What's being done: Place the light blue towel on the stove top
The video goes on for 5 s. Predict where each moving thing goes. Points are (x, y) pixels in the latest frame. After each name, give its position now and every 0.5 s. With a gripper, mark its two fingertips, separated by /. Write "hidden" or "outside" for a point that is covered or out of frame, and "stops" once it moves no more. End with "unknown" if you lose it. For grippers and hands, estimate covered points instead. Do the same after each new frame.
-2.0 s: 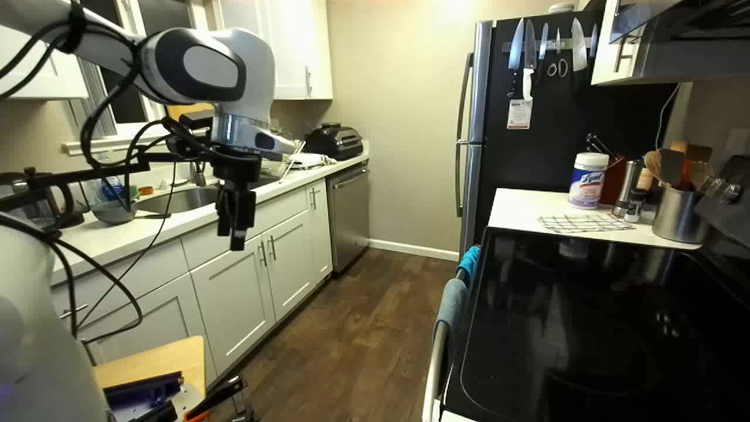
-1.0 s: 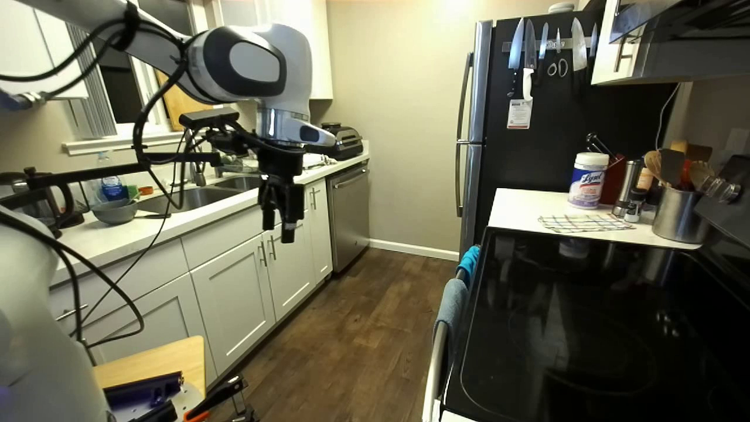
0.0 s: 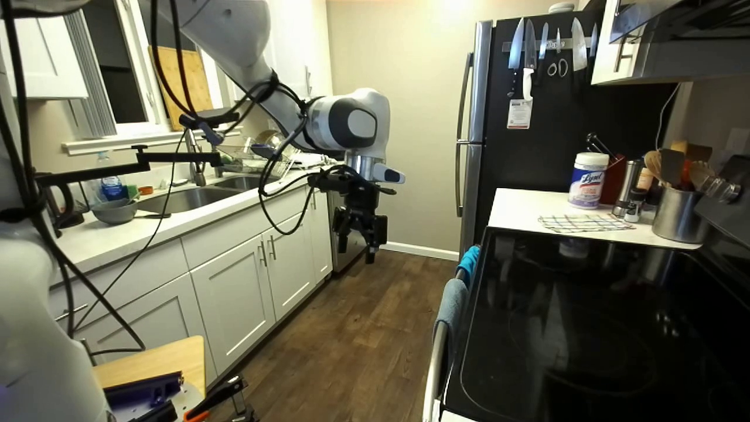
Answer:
gripper: (369, 263)/(343, 254) (396, 280)/(370, 270) (415, 285)/(388, 277) (439, 270)/(408, 266) (443, 269)/(412, 265) (442, 269)/(411, 266) (436, 271)/(407, 268) (449, 272)/(420, 272) (454, 279)/(424, 280) (457, 284)/(427, 285) (459, 291)/(429, 292)

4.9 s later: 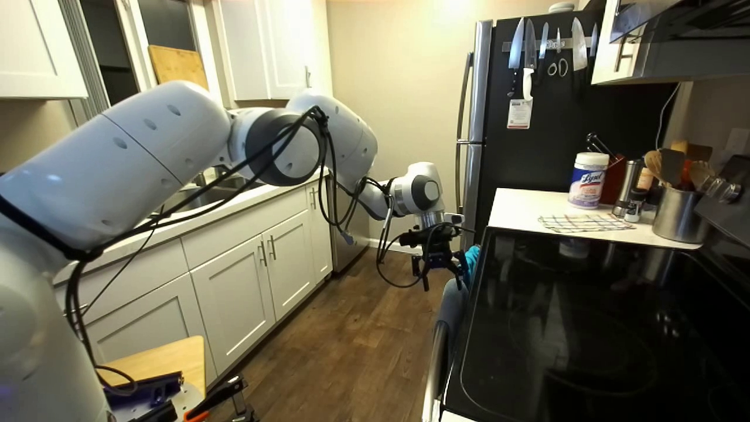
gripper: (459, 290)/(429, 291) (457, 296)/(427, 298) (456, 301)/(429, 302) (457, 303)/(445, 304) (456, 303)/(445, 304) (453, 267)/(443, 268) (453, 259)/(437, 261) (459, 266)/(430, 268) (459, 281)/(429, 280) (461, 286)/(431, 285) (458, 295)/(433, 294)

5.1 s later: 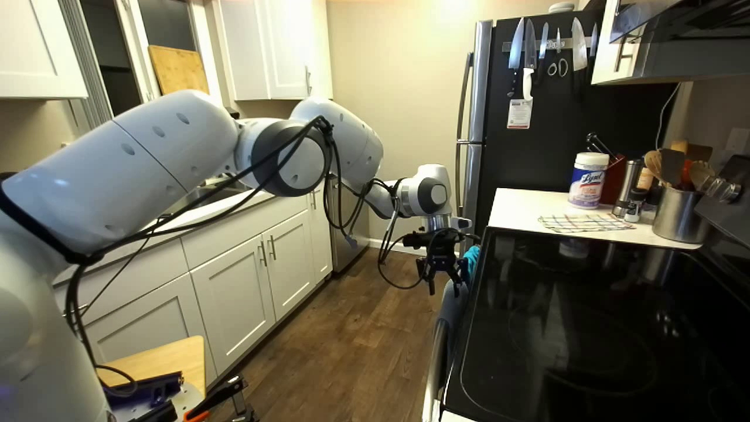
light blue towel: (452, 312) (452, 312) (452, 311) (450, 308) (451, 302) (456, 294) (475, 291) (501, 289) (522, 294) (542, 300) (558, 306)
gripper: (457, 296)/(434, 295) (454, 297)/(445, 297) (450, 292)/(449, 292) (455, 283)/(453, 283) (472, 267)/(470, 267) (487, 257)/(485, 257) (518, 265)/(516, 265) (569, 272)/(566, 272) (606, 282)/(603, 282) (635, 289)/(632, 288) (654, 294)/(651, 293)

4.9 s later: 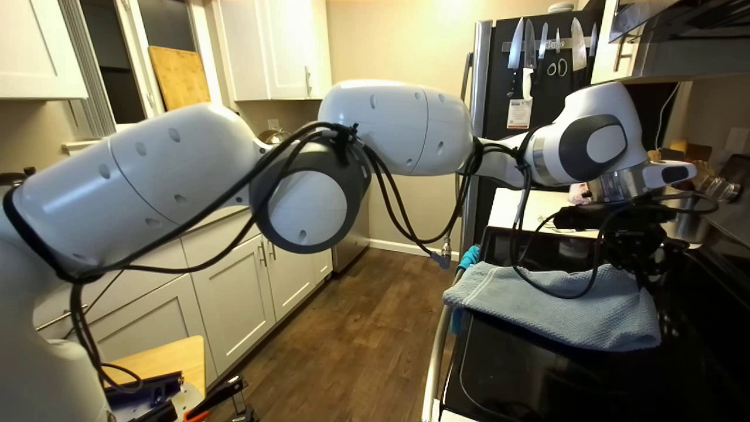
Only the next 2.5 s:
light blue towel: (557, 305) (568, 314) (573, 319) stops
gripper: (652, 293)/(649, 293) (678, 290)/(659, 288) (691, 288)/(640, 283) (666, 282)/(607, 276) stops

